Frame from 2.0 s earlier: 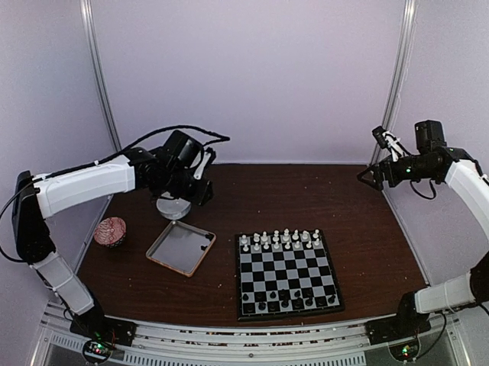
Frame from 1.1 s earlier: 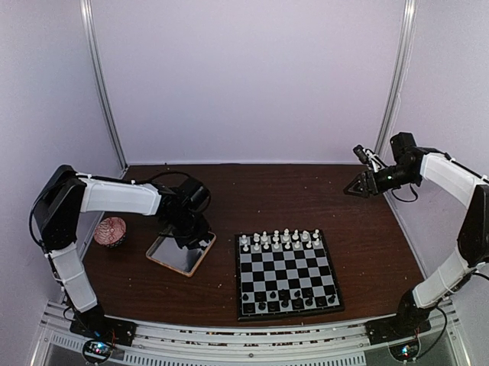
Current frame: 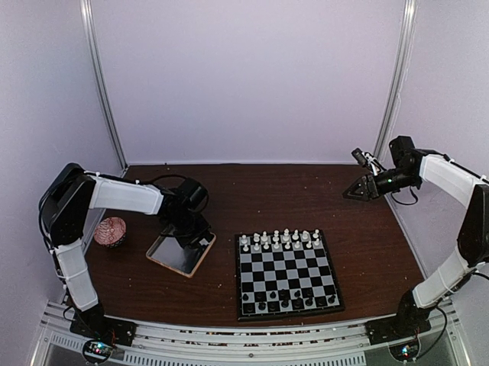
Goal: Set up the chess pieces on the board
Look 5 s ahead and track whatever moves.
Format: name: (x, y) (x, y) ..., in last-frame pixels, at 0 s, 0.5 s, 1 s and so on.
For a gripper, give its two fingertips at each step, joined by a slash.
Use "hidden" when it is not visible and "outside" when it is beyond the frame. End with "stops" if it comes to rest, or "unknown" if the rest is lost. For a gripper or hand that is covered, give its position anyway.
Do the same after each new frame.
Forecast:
black chess pawn: (203, 247) (204, 247) (204, 246) hidden hidden hidden hidden hidden hidden (213, 244) (213, 244)
robot's left gripper: (202, 246)/(208, 241) (202, 243)/(204, 242) (197, 239)/(201, 238) (199, 240)/(205, 238) (202, 246)/(208, 244) (200, 251)/(205, 250) (198, 254)/(203, 253) (199, 255)/(206, 254) (209, 250)/(213, 248) (209, 244)/(215, 243) (211, 246)/(217, 242)
robot's right gripper: (344, 195)/(350, 193) (343, 198)/(349, 197) (343, 200)/(349, 198) (342, 201)/(347, 200) (342, 202)/(347, 200) (342, 203)/(347, 201) (341, 204)/(346, 202) stops

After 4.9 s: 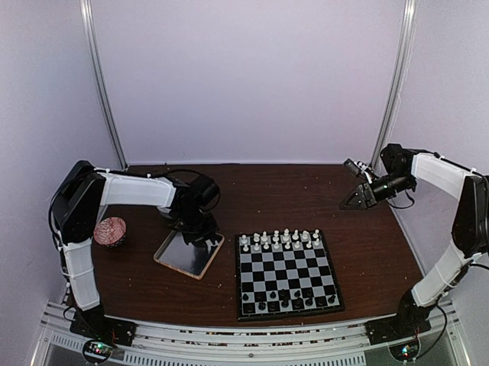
robot's left gripper: (208, 246)/(214, 243) (214, 247)/(219, 244) (219, 245)/(222, 243) (211, 243)/(211, 243) (212, 239)/(212, 239) (210, 242)/(217, 242) (214, 241)/(221, 239) (173, 221)/(188, 220) (165, 230)/(180, 226) (170, 229)/(184, 224) (173, 232)/(186, 227)
robot's right gripper: (340, 207)/(344, 206) (340, 207)/(344, 206) (340, 207)/(344, 206) (340, 207)/(344, 206) (339, 208)/(342, 206) (338, 209)/(341, 207) (334, 210)/(337, 207) (271, 222)/(274, 211) (212, 241)/(215, 229) (219, 244)/(222, 234) (218, 248)/(221, 241)

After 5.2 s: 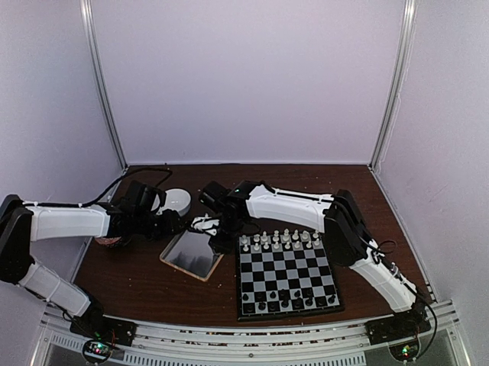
black chess pawn: hidden hidden hidden hidden (209, 252) (209, 252) (209, 252) (209, 252) (205, 248) (234, 242) (246, 238)
robot's left gripper: (174, 231)/(187, 226) (172, 233)/(185, 228) (172, 233)/(185, 229) (172, 233)/(185, 228) (188, 236)/(199, 236) (206, 244)/(219, 247) (204, 251)/(215, 254) (208, 253)/(211, 254) (206, 242)/(209, 243) (237, 239)/(239, 241) (246, 236)/(248, 238)
robot's right gripper: (218, 253)/(220, 246) (217, 252)/(220, 245) (215, 254)/(219, 247) (214, 257)/(218, 250) (225, 247)/(229, 241) (270, 211)/(274, 207) (279, 208)/(283, 205) (278, 209)/(281, 206) (276, 209)/(279, 206) (256, 222)/(260, 224) (244, 227)/(247, 230)

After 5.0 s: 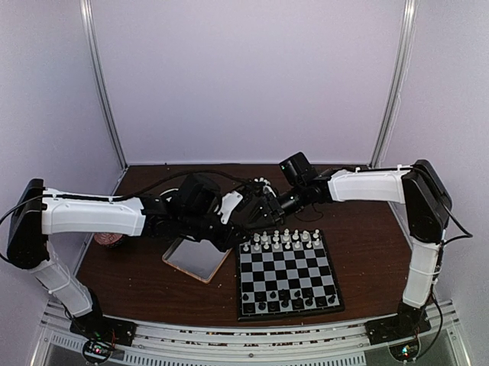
black chess pawn: (246, 238) (247, 237) (256, 244) (280, 261) (305, 278) (320, 289) stops
robot's left gripper: (246, 236)/(248, 238) (245, 236)/(248, 238) (241, 231)/(248, 237) (227, 215)/(237, 220) (228, 217)/(238, 220) (227, 219)/(237, 222) (226, 220)/(236, 223) (215, 224)/(226, 227) (211, 239)/(221, 239) (218, 236)/(228, 234) (220, 239)/(229, 238)
robot's right gripper: (244, 226)/(247, 229) (246, 231)/(247, 232) (257, 229)/(257, 230) (315, 247)/(315, 246) (325, 285)/(325, 283) (318, 289)/(318, 287) (318, 291)/(317, 288) (318, 271)/(317, 264) (321, 252)/(322, 246) stops

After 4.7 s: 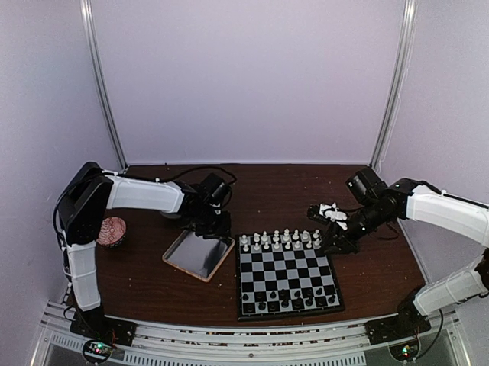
black chess pawn: (227, 241) (227, 241) (227, 241) (227, 241) (226, 240) (219, 239) (209, 238) (206, 235) (206, 233) (207, 233) (213, 237)
robot's left gripper: (220, 236)/(230, 235) (219, 241)/(227, 240) (215, 242)/(223, 241) (215, 240)/(220, 241) (212, 242)/(217, 243) (214, 240)/(218, 241) (200, 232)/(208, 233) (200, 231)/(208, 230) (203, 230)/(211, 231) (204, 235)/(210, 236) (211, 237)/(212, 237)
robot's right gripper: (320, 252)/(322, 246) (321, 254)/(321, 248) (320, 254)/(321, 248) (320, 255)/(321, 249) (320, 257)/(321, 250) (320, 258)/(320, 252) (319, 259)/(319, 253) (320, 260)/(320, 254) stops

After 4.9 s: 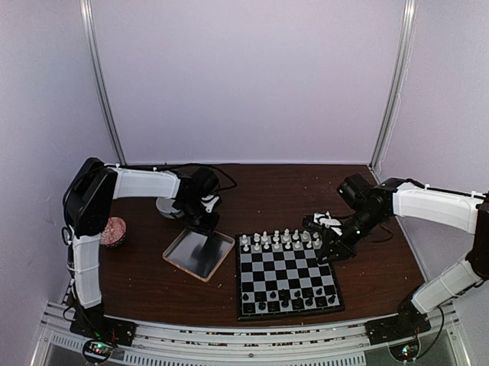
black chess pawn: (209, 234) (223, 244) (254, 250) hidden hidden hidden (267, 233) hidden hidden hidden hidden
robot's left gripper: (211, 236)/(212, 236) (216, 247)/(217, 247) (259, 251)/(259, 251) (264, 252)/(265, 252) (264, 253)/(265, 253) (262, 250)/(264, 248) (246, 221)/(249, 226) (279, 226)/(279, 234) (283, 233)/(283, 240) (285, 235)/(285, 239) (286, 237)/(286, 239)
robot's right gripper: (319, 262)/(319, 257) (318, 262)/(319, 257) (298, 244)/(296, 234) (276, 255)/(272, 240) (269, 257)/(265, 248) (270, 254)/(268, 249) (284, 234)/(284, 231) (286, 240)/(285, 238) (286, 241)/(285, 239) (286, 242)/(285, 240) (305, 247)/(300, 237)

